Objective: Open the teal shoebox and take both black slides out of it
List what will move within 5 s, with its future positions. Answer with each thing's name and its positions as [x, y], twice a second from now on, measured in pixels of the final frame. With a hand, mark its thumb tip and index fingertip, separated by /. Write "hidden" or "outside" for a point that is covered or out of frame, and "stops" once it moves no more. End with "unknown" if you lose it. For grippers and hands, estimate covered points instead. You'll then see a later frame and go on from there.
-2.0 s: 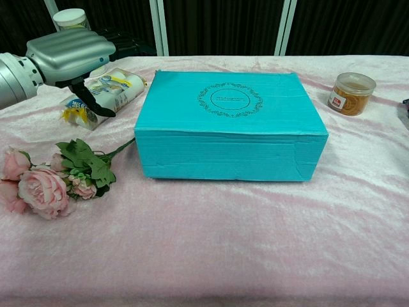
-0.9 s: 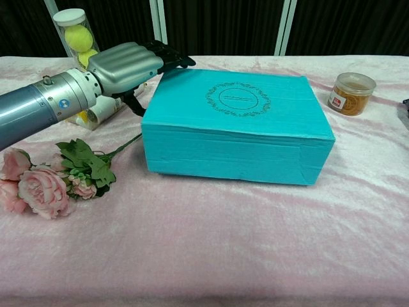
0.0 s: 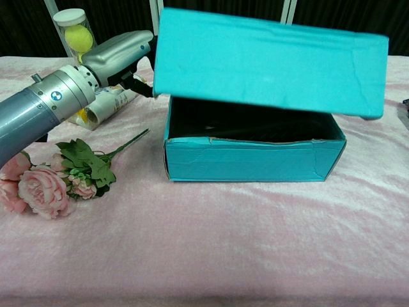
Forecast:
teal shoebox: [263, 97] [256, 88] [262, 91] [253, 110] [254, 113] stops
black slide sandal: [245, 106] [243, 102] [249, 100] [249, 95] stops
black slide sandal: [253, 139] [252, 138] [254, 140] [253, 128] [254, 130] [254, 130] [254, 130] [254, 130] [254, 130] [254, 131] [256, 134]
left robot hand: [157, 95]/[176, 58] [159, 72]/[169, 56] [171, 31]/[181, 31] [168, 4]/[178, 40] [160, 24]/[166, 40] [184, 70]/[196, 35] [213, 86]/[228, 48] [223, 98]/[240, 63] [224, 103]/[240, 68] [220, 110]/[237, 76] [219, 107]/[237, 75]

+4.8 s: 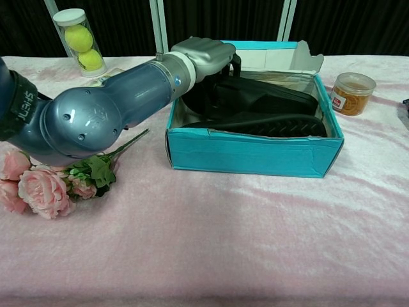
teal shoebox: [254, 114] [256, 114] [249, 112] [243, 109] [250, 107] [264, 107] stops
black slide sandal: [249, 99] [247, 91] [237, 85] [230, 77] [238, 60] [229, 33] [148, 29] [62, 65] [71, 98] [97, 118] [103, 124]
black slide sandal: [254, 132] [258, 136] [256, 132] [255, 128] [261, 126] [268, 129] stops
left robot hand: [219, 111]/[237, 79] [220, 100]/[238, 69] [218, 93]/[232, 63] [219, 83]/[229, 55] [233, 54]/[239, 32] outside outside [45, 71]/[52, 40] [34, 97]/[34, 40] outside outside
right robot hand: outside outside outside outside outside outside outside outside outside [353, 88]/[321, 13] [319, 109]/[282, 50]

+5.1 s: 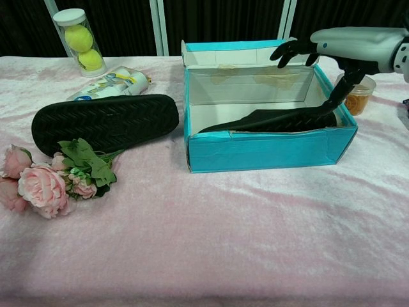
teal shoebox: [264, 107] [264, 107] [264, 107] [265, 108] [260, 110] [255, 113] [252, 112] [254, 115] stops
black slide sandal: [268, 129] [268, 129] [268, 129] [268, 131] [261, 127] [253, 125] [248, 108] [260, 77] [327, 27] [395, 38] [408, 70]
right robot hand: [311, 114]/[272, 59] [324, 124]/[283, 74] [321, 129]/[282, 91] [311, 136]/[271, 107] [298, 133]/[259, 109] [290, 130]/[252, 106] [286, 116]/[249, 87] [302, 89]/[273, 51] [367, 31]/[345, 0] outside outside

